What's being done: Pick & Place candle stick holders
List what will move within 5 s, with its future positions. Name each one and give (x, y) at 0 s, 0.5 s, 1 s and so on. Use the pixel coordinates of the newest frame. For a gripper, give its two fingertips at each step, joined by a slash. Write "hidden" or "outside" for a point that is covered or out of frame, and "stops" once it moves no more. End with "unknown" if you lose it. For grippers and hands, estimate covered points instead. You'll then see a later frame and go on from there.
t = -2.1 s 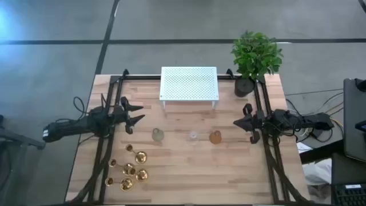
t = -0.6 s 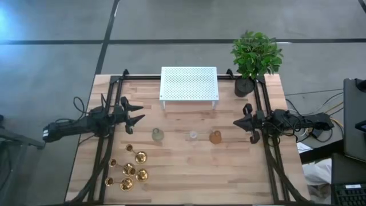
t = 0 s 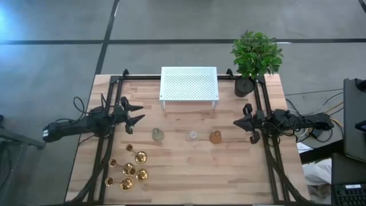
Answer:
robot's left gripper: (144, 108)/(145, 116) (144, 108)/(145, 116) (144, 108)/(145, 116) (144, 108)/(145, 116) (144, 108)/(145, 116) (143, 108)/(145, 114) (143, 115)/(143, 121) (141, 126)/(141, 131) (142, 131)/(141, 136) (140, 132)/(139, 136) (145, 109)/(147, 114)
robot's right gripper: (233, 123)/(233, 123) (233, 123)/(233, 123) (238, 113)/(238, 112) (238, 104)/(238, 104) (235, 95)/(235, 95) stops

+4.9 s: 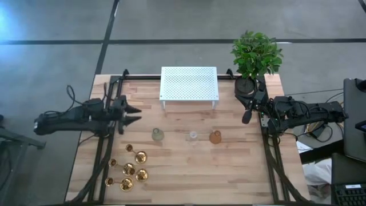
robot's left gripper: (145, 112)/(145, 118) (145, 97)/(147, 101) (145, 93)/(146, 96) (148, 112)/(147, 116) (145, 127)/(142, 131) (144, 139)/(140, 143) (147, 137)/(144, 141) (152, 127)/(151, 129) (147, 116)/(146, 118) (123, 120)/(123, 123) (121, 134)/(121, 134)

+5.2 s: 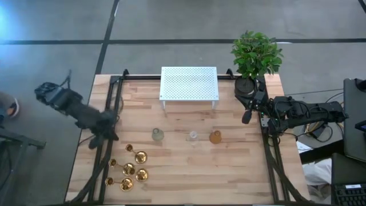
brass candlestick holder: (137, 154) (137, 154) (137, 154) (137, 154) (137, 154) (137, 154) (137, 154) (137, 154) (138, 151) (138, 147) (143, 140)
robot's left gripper: (122, 143)/(122, 143) (121, 143)/(121, 143) (120, 145)/(119, 150) (125, 147)/(123, 154) (131, 149)/(129, 157) (134, 149)/(132, 157) (136, 147)/(134, 154) (135, 148)/(134, 153) (135, 147)/(134, 151) (135, 139)/(134, 144) (138, 130)/(138, 134)

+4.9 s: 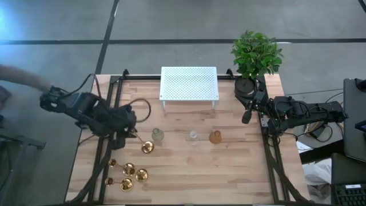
brass candlestick holder: (141, 141) (148, 136) (152, 134) (162, 129) (170, 124) (170, 122) (172, 120) (179, 110) (185, 100) (185, 99) (182, 100)
robot's left gripper: (137, 132)/(137, 136) (143, 127)/(143, 132) (148, 126)/(148, 130) (160, 120)/(160, 124) (167, 115)/(166, 120) (167, 113)/(167, 117) (168, 110)/(168, 115) (162, 88)/(163, 95) (172, 92)/(172, 99) (180, 97)/(179, 104) (183, 95)/(182, 101)
robot's right gripper: (235, 95)/(235, 95) (235, 95)/(235, 95) (229, 95)/(229, 95) (197, 113)/(197, 112) (174, 119)/(174, 112) (165, 120)/(165, 115) (167, 112)/(167, 112) (173, 102)/(173, 102) (186, 92)/(186, 92) (182, 94)/(182, 93) (180, 94)/(180, 94)

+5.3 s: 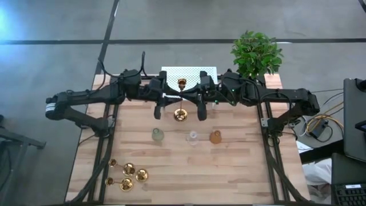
brass candlestick holder: (181, 100) (183, 99) (182, 93) (179, 80) (176, 66) (173, 56) (169, 53) (167, 54) (167, 56) (168, 58) (171, 56)
robot's left gripper: (183, 95)/(182, 98) (185, 97)/(185, 98) (183, 92)/(183, 93) (179, 75)/(179, 76) (173, 59)/(173, 60) (174, 51)/(174, 52) (168, 50)/(168, 51) (166, 51)/(166, 51) (167, 53)/(167, 54) stops
robot's right gripper: (180, 94)/(180, 93) (181, 93)/(181, 93) (187, 93)/(189, 86) (210, 97)/(213, 88) (210, 103)/(213, 95) (213, 108)/(217, 101) (223, 110)/(228, 105) stops

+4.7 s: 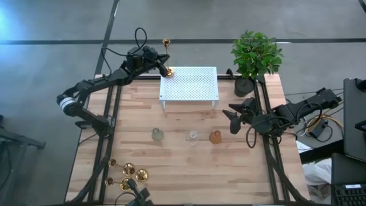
robot's left gripper: (168, 55)/(169, 56) (172, 52)/(173, 52) (170, 53)/(170, 54) (169, 55)/(170, 56) (168, 57)/(169, 58) (166, 55)/(168, 57) (164, 55)/(168, 59) (152, 62)/(156, 67) (128, 77)/(130, 83) (123, 105)/(124, 108) (109, 110)/(111, 113)

